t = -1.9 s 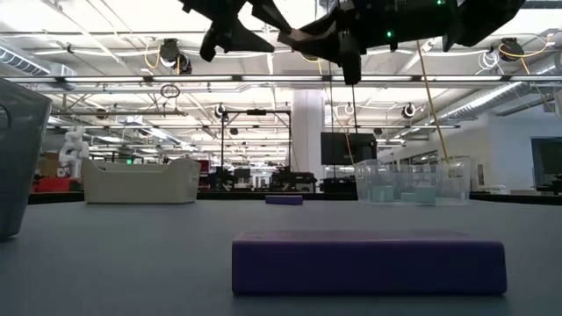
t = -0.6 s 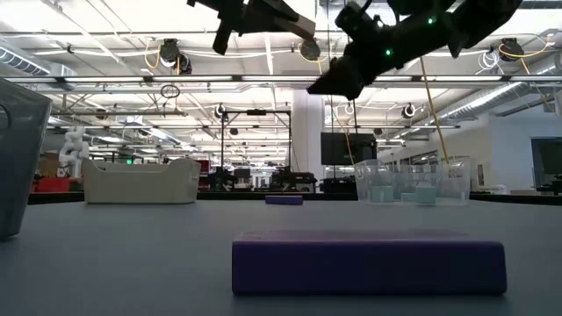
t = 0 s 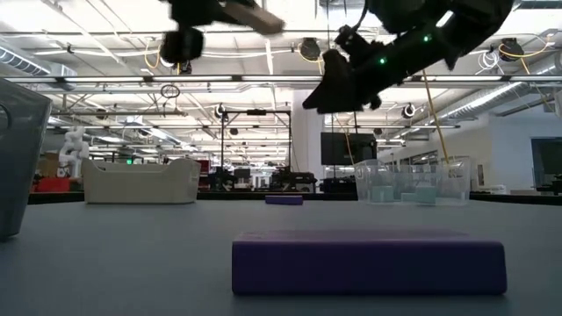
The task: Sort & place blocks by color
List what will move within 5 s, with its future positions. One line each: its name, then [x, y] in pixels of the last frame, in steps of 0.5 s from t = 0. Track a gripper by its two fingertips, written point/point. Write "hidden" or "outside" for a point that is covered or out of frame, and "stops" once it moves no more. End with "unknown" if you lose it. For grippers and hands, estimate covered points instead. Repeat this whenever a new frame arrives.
purple block: [284, 200] [284, 200] [284, 200] [284, 200] [284, 200] [284, 200] [284, 194] [282, 135] [277, 25] hidden hidden
robot's left gripper: [252, 21]/[254, 10] outside outside outside outside outside outside [218, 48]/[228, 30] [216, 111]/[232, 103] [223, 113]/[239, 106] [234, 110]/[251, 103]
robot's right gripper: [305, 106]/[319, 111] [280, 142]/[293, 147] [283, 170]/[297, 170] [285, 171]/[301, 177] [279, 173]/[295, 176] [282, 204]/[298, 203] [290, 215]/[296, 214] [275, 144]/[279, 145] [280, 12]/[284, 15] outside/[331, 14] outside

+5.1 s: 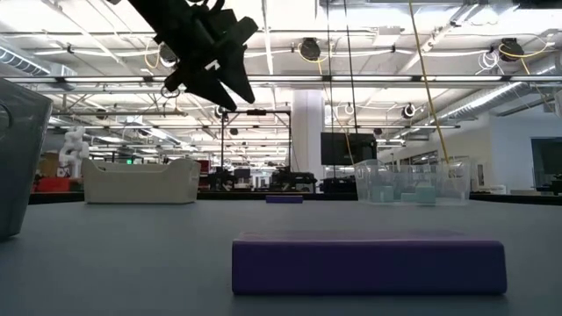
purple block: [284, 199] [284, 199] [284, 199] [284, 199] [284, 199] [284, 199] [284, 199] [289, 198] [286, 164] [289, 67] hidden
robot's left gripper: [237, 109]/[253, 101] [260, 100]/[273, 94] [268, 121]/[281, 114] [268, 111]/[281, 91] [268, 75]/[280, 49] [264, 55]/[274, 27] [262, 58]/[272, 32] [262, 58]/[272, 32] [261, 59]/[271, 32] [239, 79]/[251, 57] [244, 75]/[257, 55]
robot's right gripper: outside outside outside [348, 94]/[350, 114] [301, 149]/[310, 156] [278, 174]/[289, 175] [285, 201]/[296, 200] [289, 205]/[296, 204] [285, 172]/[289, 173] [288, 74]/[291, 77] outside

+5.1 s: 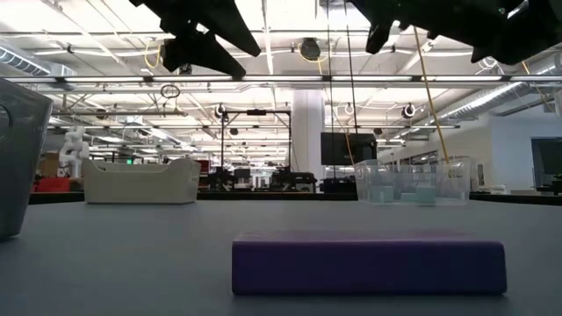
purple block: [369, 263] [369, 263] [369, 263] [369, 263] [369, 263] [367, 259] [365, 255] [363, 251] [317, 133] [272, 15] [272, 31]
robot's left gripper: [245, 73]/[258, 52] [249, 72]/[262, 49] [290, 79]/[302, 44] [331, 88]/[333, 55] [346, 67]/[348, 17] [345, 121]/[341, 77] [328, 239]/[325, 235] [297, 278]/[293, 295] [296, 97]/[293, 98] [263, 21]/[271, 17] [262, 33]/[271, 33]
robot's right gripper: outside [448, 21]/[439, 44] outside outside outside outside/[544, 7] outside/[540, 14] outside/[541, 20] outside/[538, 15] outside/[387, 35] [334, 26]/[337, 66]

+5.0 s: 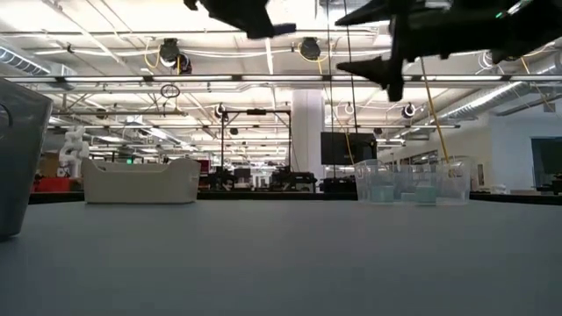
purple block: [272, 31] [297, 54] [297, 60] [314, 75] [354, 38] hidden hidden hidden hidden hidden hidden
robot's left gripper: [262, 33]/[271, 33] [287, 56]/[297, 59] [287, 61]/[297, 63] [282, 61]/[300, 64] [257, 22]/[275, 19] outside [223, 11]/[236, 4] [215, 8]/outside [200, 3]/outside [173, 8]/outside [167, 42]/[171, 32]
robot's right gripper: [334, 26]/[337, 66] [299, 42]/[301, 81] [289, 56]/[290, 69] [297, 67]/[297, 71] [337, 38]/[336, 43] outside outside outside outside outside/[436, 30] [385, 23]/[373, 56]

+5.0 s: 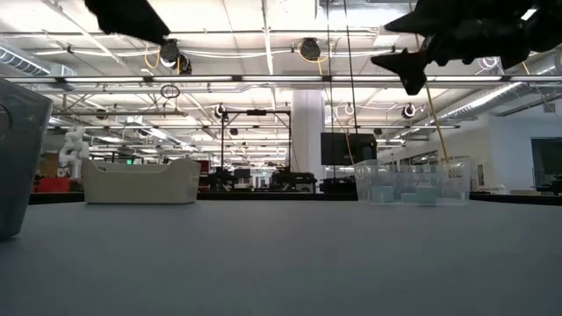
robot's left gripper: [167, 42]/[171, 32] [172, 76]/[174, 66] [176, 70]/[169, 56] [170, 85]/[161, 70] [170, 86]/[161, 72] [170, 87]/[162, 72] [169, 69]/[163, 53] [162, 77]/[166, 66] [137, 74]/[146, 66] [107, 58]/[119, 50] [104, 55]/[116, 47]
robot's right gripper: [385, 23]/[373, 56] [377, 62]/[373, 84] [378, 76]/[376, 94] [391, 100]/[384, 115] [410, 97]/[398, 112] [411, 103]/[399, 117] [412, 102]/[400, 117] [413, 73]/[404, 87] [417, 60]/[409, 74] [421, 56]/[419, 68] [427, 68]/[433, 76]

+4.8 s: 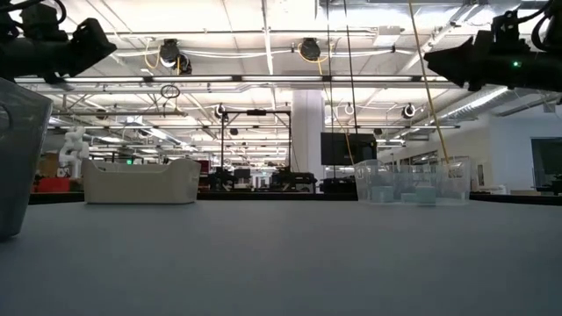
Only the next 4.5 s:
robot's left gripper: [104, 55]/[116, 47] [104, 55]/[116, 47] [96, 47]/[108, 39] stops
robot's right gripper: [422, 66]/[426, 75] [435, 66]/[444, 73] stops

